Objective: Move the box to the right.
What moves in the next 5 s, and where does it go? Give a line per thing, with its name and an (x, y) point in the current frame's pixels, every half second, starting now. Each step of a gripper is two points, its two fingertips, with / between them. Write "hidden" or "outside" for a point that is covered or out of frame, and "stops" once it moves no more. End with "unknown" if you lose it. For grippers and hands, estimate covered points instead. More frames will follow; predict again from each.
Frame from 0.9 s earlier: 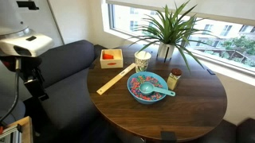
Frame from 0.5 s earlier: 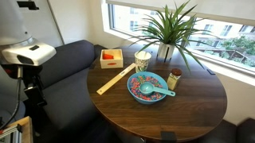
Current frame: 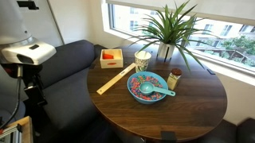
small wooden box: (112, 58) (112, 58) (112, 58) (112, 58) (112, 58) (112, 58) (112, 58) (112, 58) (111, 58) (108, 49) (104, 36)
gripper: (46, 103)/(43, 87) (80, 76)/(73, 62) (99, 58)/(88, 48) (99, 58)/(91, 47) (102, 58)/(102, 48) (108, 63)/(112, 55) (110, 62)/(112, 55) (113, 64)/(112, 60) (113, 63)/(113, 63) (110, 53)/(110, 52) (104, 38)/(104, 37)

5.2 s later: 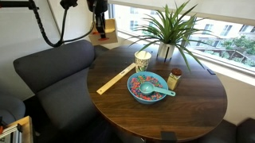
small wooden box: (103, 32) (117, 29) (135, 34) (152, 45) (171, 55) (191, 66) (210, 77) (217, 85) (214, 91) (203, 94) (199, 95)
gripper: (104, 39)/(104, 38) (117, 35)/(117, 34) (125, 43)/(126, 42) (130, 50)/(131, 49) (161, 78)/(163, 77) (170, 82)/(172, 80) (200, 89)/(201, 88) (203, 90)/(204, 90) (201, 96)/(202, 96) (191, 99)/(192, 98) (189, 98)/(189, 98)

